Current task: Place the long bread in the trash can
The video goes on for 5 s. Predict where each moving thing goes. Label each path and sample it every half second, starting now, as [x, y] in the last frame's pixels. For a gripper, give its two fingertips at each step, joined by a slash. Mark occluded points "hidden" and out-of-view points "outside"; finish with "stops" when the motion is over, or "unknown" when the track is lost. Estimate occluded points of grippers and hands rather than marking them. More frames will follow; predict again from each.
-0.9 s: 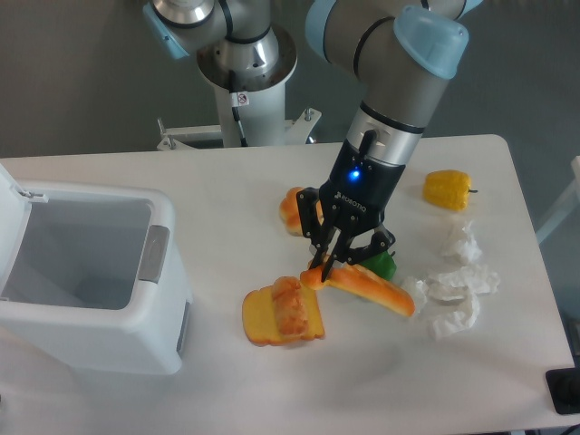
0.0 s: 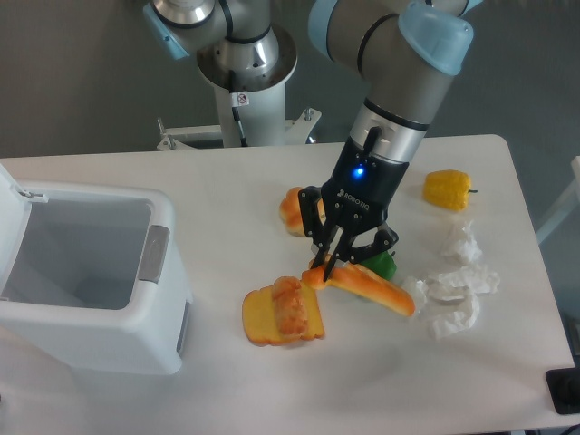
long orange bread: [360, 286] [347, 278] [327, 264] [284, 233] [218, 183] [152, 149] [99, 126] [68, 135] [58, 165] [60, 190] [60, 207]
gripper: [322, 274]/[322, 274] [318, 269]/[318, 269] [297, 254]/[297, 254] [263, 219]/[263, 219] [185, 149]/[185, 149] [98, 100]/[98, 100] [52, 62]/[52, 62] [8, 76]/[8, 76] outside [1, 150]/[1, 150] [9, 176]/[9, 176]

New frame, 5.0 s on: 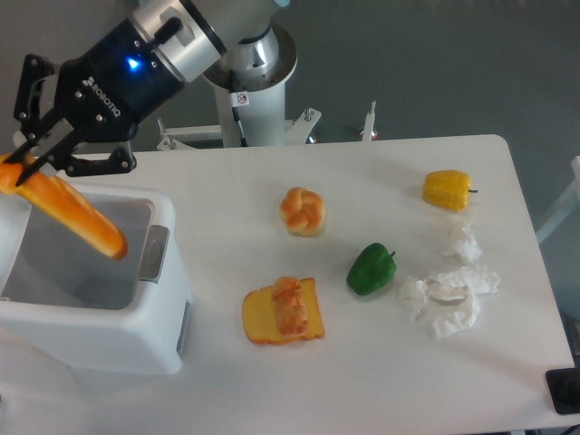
long orange bread: [60, 207] [69, 219] [77, 233] [80, 241] [74, 243] [74, 261] [76, 285] hidden hidden hidden hidden
gripper: [9, 176]/[9, 176] [24, 192]/[23, 191] [36, 213]/[35, 212] [48, 233]/[34, 218] [54, 242]/[29, 213] [55, 243]/[27, 211] [58, 243]/[24, 205] [58, 242]/[24, 203] [125, 253]/[76, 203] [217, 276]/[151, 224] [313, 268]/[243, 238]

